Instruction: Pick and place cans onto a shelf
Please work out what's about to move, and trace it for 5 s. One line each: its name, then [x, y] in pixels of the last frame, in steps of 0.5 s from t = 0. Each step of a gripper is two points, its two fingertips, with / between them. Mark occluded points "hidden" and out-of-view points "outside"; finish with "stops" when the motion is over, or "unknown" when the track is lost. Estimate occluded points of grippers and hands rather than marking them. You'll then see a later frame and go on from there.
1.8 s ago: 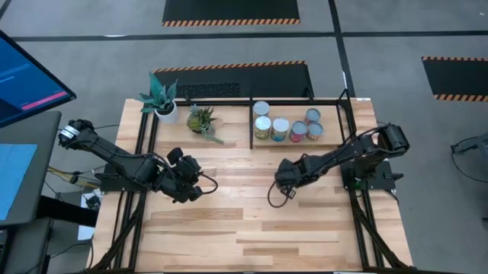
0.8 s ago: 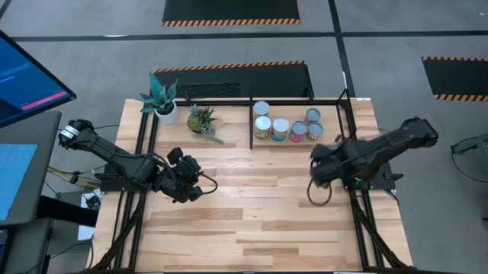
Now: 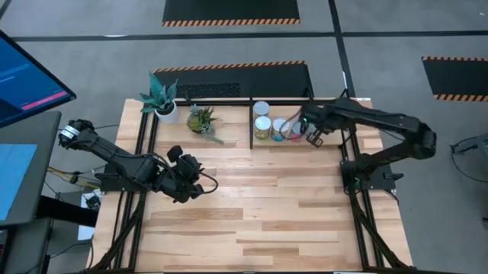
robot's right gripper: [323, 125]/[324, 125] [328, 124]/[328, 124] [333, 132]/[333, 132] [332, 135]/[332, 135] [329, 137]/[329, 137] [327, 137]/[329, 135] [330, 134]/[331, 131] [332, 133]/[334, 131] [329, 131]/[331, 129] stops

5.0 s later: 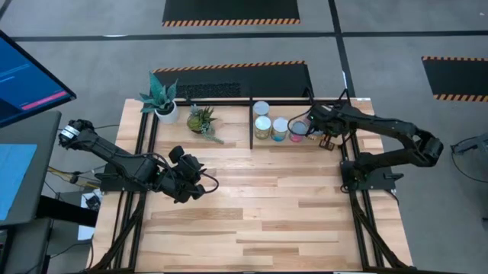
robot's right gripper: [330, 129]/[331, 129] [329, 131]/[329, 131] [330, 132]/[330, 132] [333, 135]/[333, 134] [332, 136]/[332, 136] [332, 131]/[332, 131] [315, 114]/[315, 114] [303, 108]/[304, 107] [301, 113]/[301, 113] [303, 113]/[303, 112] [302, 106]/[302, 106]

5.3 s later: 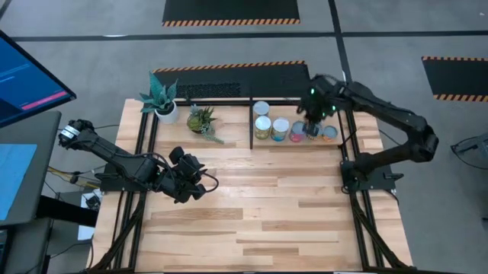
robot's right gripper: [302, 118]/[302, 117] [298, 143]/[298, 143] [299, 139]/[299, 138] [299, 136]/[299, 136] [299, 138]/[300, 137] [301, 145]/[301, 144] [300, 166]/[300, 165] [308, 195]/[308, 194] [307, 198]/[307, 197] [309, 177]/[309, 176] [306, 151]/[306, 150]

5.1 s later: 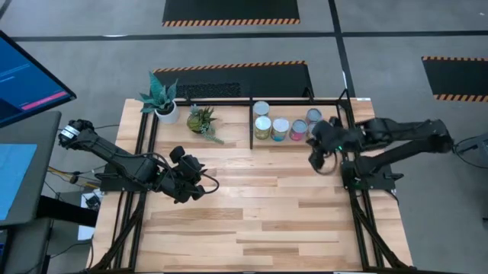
robot's right gripper: [305, 143]/[306, 142] [312, 120]/[312, 119] [311, 121]/[311, 120] [311, 120]/[312, 120] [281, 113]/[281, 113] [265, 118]/[265, 118] [263, 122]/[263, 122] [262, 123]/[262, 123] [261, 126]/[261, 126] [261, 126]/[261, 126] [260, 132]/[260, 131]

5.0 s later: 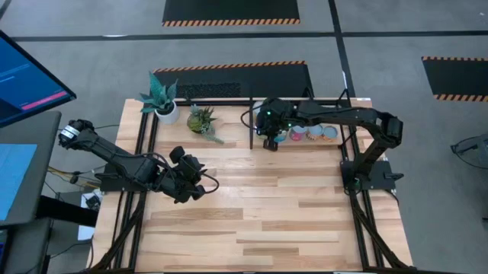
robot's right gripper: [260, 132]/[260, 131] [260, 125]/[260, 124] [265, 120]/[265, 119] [263, 117]/[263, 117] [272, 112]/[272, 112] [272, 116]/[272, 116] [271, 113]/[271, 113] [270, 115]/[270, 115] [268, 119]/[268, 119] [269, 119]/[269, 119] [274, 107]/[274, 107]

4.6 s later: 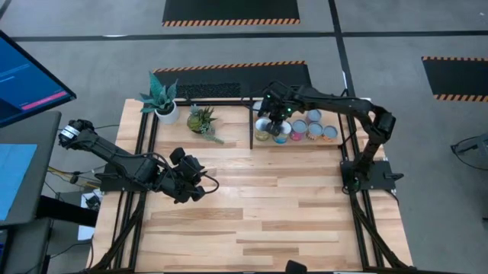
robot's right gripper: [269, 119]/[269, 119] [277, 109]/[277, 109] [291, 141]/[291, 140] [287, 141]/[287, 141] [283, 139]/[283, 139] [285, 136]/[285, 136] [306, 137]/[307, 136] [313, 140]/[314, 139] [318, 150]/[318, 149] [317, 157]/[318, 156] [316, 171]/[316, 170]

